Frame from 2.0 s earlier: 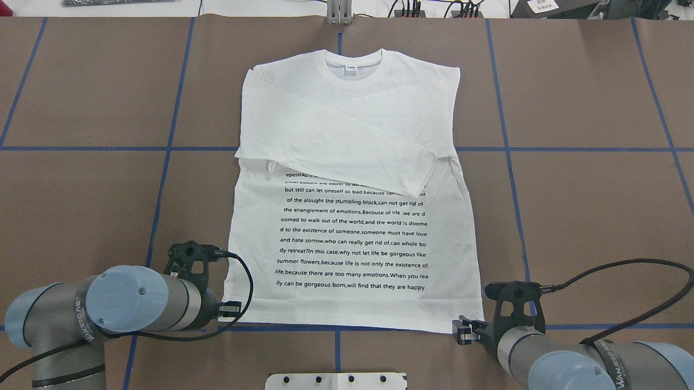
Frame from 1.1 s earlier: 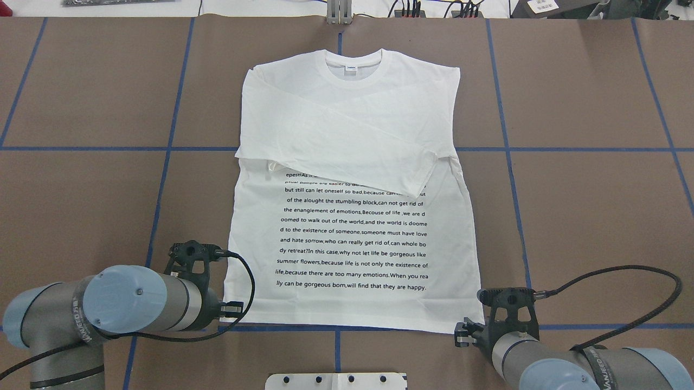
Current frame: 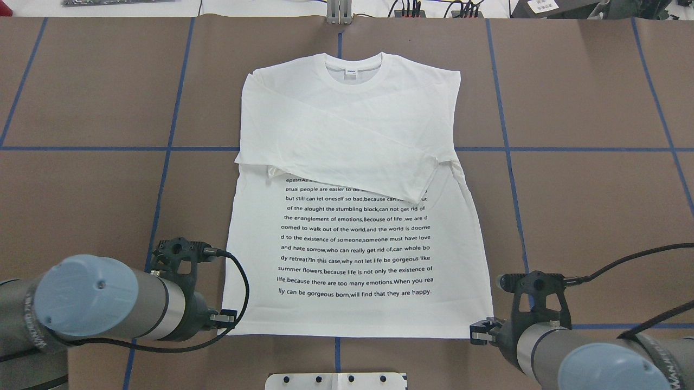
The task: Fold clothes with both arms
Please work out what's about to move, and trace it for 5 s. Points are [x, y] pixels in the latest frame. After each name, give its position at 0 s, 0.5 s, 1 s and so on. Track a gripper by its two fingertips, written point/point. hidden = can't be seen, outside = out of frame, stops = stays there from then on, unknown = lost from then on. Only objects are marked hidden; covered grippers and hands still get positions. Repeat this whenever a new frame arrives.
white T-shirt: [354, 200] [352, 205] [349, 189] [350, 162] [351, 160] [348, 156] stops
robot's left gripper: [222, 320]/[222, 320] [195, 312]/[195, 312] [195, 209]/[195, 209] [204, 149]/[204, 149] [221, 118]/[222, 118] [228, 88]/[228, 88] [233, 91]/[234, 91] [235, 102]/[238, 102] [203, 130]/[234, 133] [212, 186]/[250, 189] [227, 199]/[249, 201]
robot's right gripper: [489, 323]/[490, 323] [523, 322]/[524, 322] [503, 227]/[504, 227] [513, 139]/[514, 139] [489, 99]/[490, 99] [465, 95]/[466, 95] [449, 101]/[450, 101] [447, 104]/[452, 104] [448, 104]/[482, 100] [449, 106]/[489, 100] [449, 106]/[489, 101]

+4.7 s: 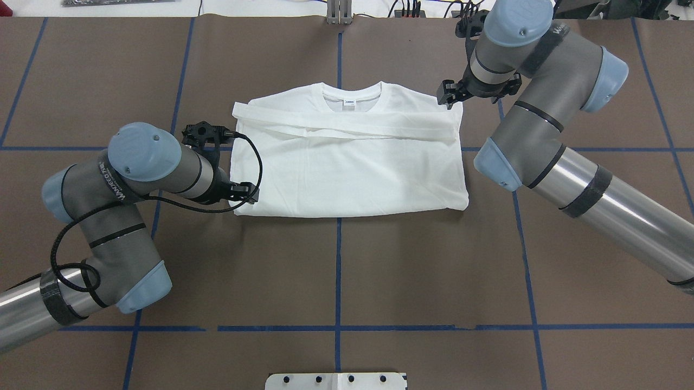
white T-shirt: [347, 153] [341, 154] [331, 157] [275, 155] [237, 141] [232, 139] [232, 139] [232, 139] [232, 139] [232, 138] [248, 139]
robot's left gripper: [218, 196]/[253, 199] [235, 200]/[243, 201] [210, 190]/[210, 190] [144, 131]/[144, 131] [126, 76]/[127, 77] [115, 65]/[136, 74] [108, 67]/[146, 79] [117, 74]/[156, 84] [120, 76]/[159, 85] [122, 80]/[161, 89] [124, 82]/[162, 91]
robot's right gripper: [449, 106]/[490, 100] [448, 107]/[489, 101] [445, 107]/[485, 102] [439, 107]/[479, 102] [422, 116]/[463, 113] [380, 132]/[420, 135] [332, 161]/[367, 177] [317, 170]/[344, 186] [319, 179]/[343, 193] [327, 179]/[336, 185] [348, 167]/[349, 168]

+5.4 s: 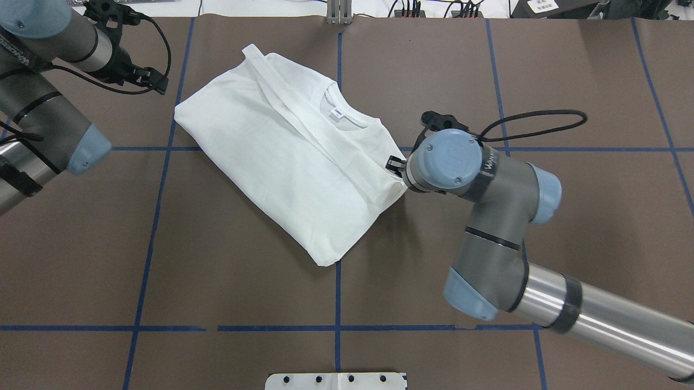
white T-shirt: [297, 153] [314, 178] [330, 203] [338, 217] [339, 221] stops
robot's right gripper: [407, 180]/[408, 181] [423, 245]/[424, 245] [407, 293]/[409, 294] [401, 319]/[403, 320] [388, 289]/[421, 295] [362, 219]/[405, 223] [331, 188]/[370, 188] [337, 189]/[374, 185] [349, 193]/[385, 186] [367, 194]/[402, 183] [424, 189]/[460, 172]

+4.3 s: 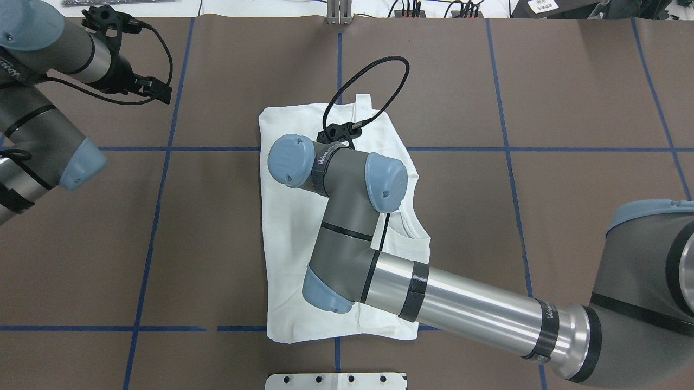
robot's left gripper: [130, 91]/[168, 100] [130, 91]/[168, 100] [130, 92]/[168, 101] [130, 93]/[168, 102] [130, 93]/[168, 102] [130, 93]/[168, 102] [130, 93]/[168, 102] [131, 94]/[169, 103] [133, 96]/[171, 106] [136, 97]/[173, 107] [153, 123]/[191, 128]
robot's right gripper: [360, 195]/[395, 185] [399, 190]/[434, 175] [457, 190]/[494, 170] [417, 202]/[458, 189] [385, 242]/[427, 242] [381, 250]/[422, 258] [381, 243]/[420, 253] [399, 252]/[437, 259] [440, 274]/[483, 271] [459, 275]/[503, 267] [438, 251]/[485, 244]

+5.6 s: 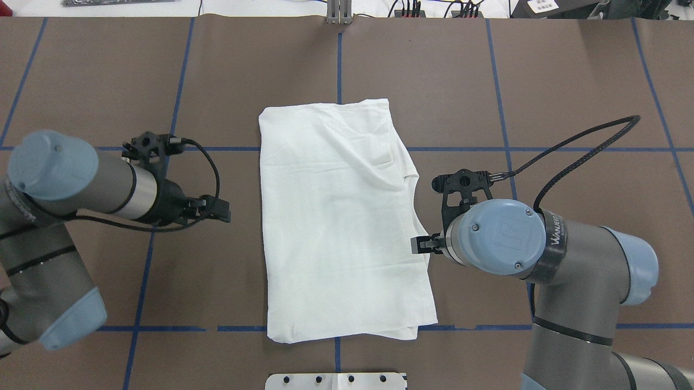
robot's left gripper: [186, 214]/[225, 212] [224, 287]/[264, 279] [246, 322]/[282, 314] [256, 329]/[291, 322] [270, 327]/[296, 321] [283, 324]/[284, 323] stops
robot's right gripper: [428, 245]/[475, 241] [427, 242]/[474, 240] [427, 243]/[474, 240] [427, 243]/[474, 240] [427, 243]/[474, 240] [428, 243]/[475, 241] [416, 262]/[461, 274] [397, 289]/[430, 313] [396, 312]/[424, 339] [397, 313]/[420, 338] [406, 315]/[411, 321]

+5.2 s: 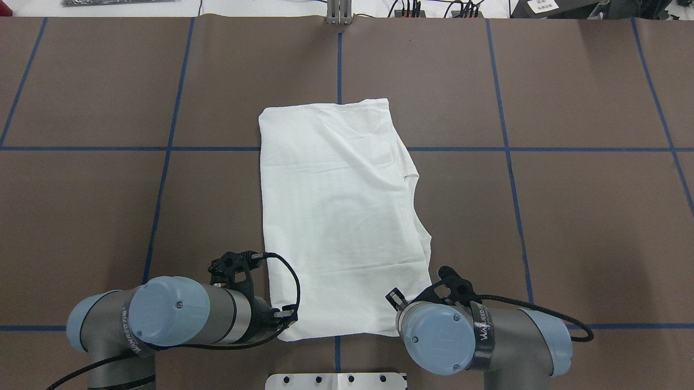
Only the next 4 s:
white T-shirt: [342, 225] [340, 230] [334, 251] [330, 232] [324, 216] [317, 206] [312, 198] stops
robot's left gripper: [285, 321]/[286, 321] [283, 323]/[284, 323] [267, 343]/[268, 343] [255, 296]/[257, 296] [245, 208]/[246, 208] [247, 178]/[248, 178] [242, 156]/[243, 156] [246, 153]/[247, 153] [226, 145]/[254, 145]
robot's right gripper: [407, 315]/[409, 317] [407, 313]/[409, 314] [414, 337]/[416, 339] [413, 298]/[415, 300] [393, 218]/[395, 220] [362, 176]/[364, 178] [358, 149]/[360, 151] [358, 147]/[360, 148] [342, 141]/[368, 151]

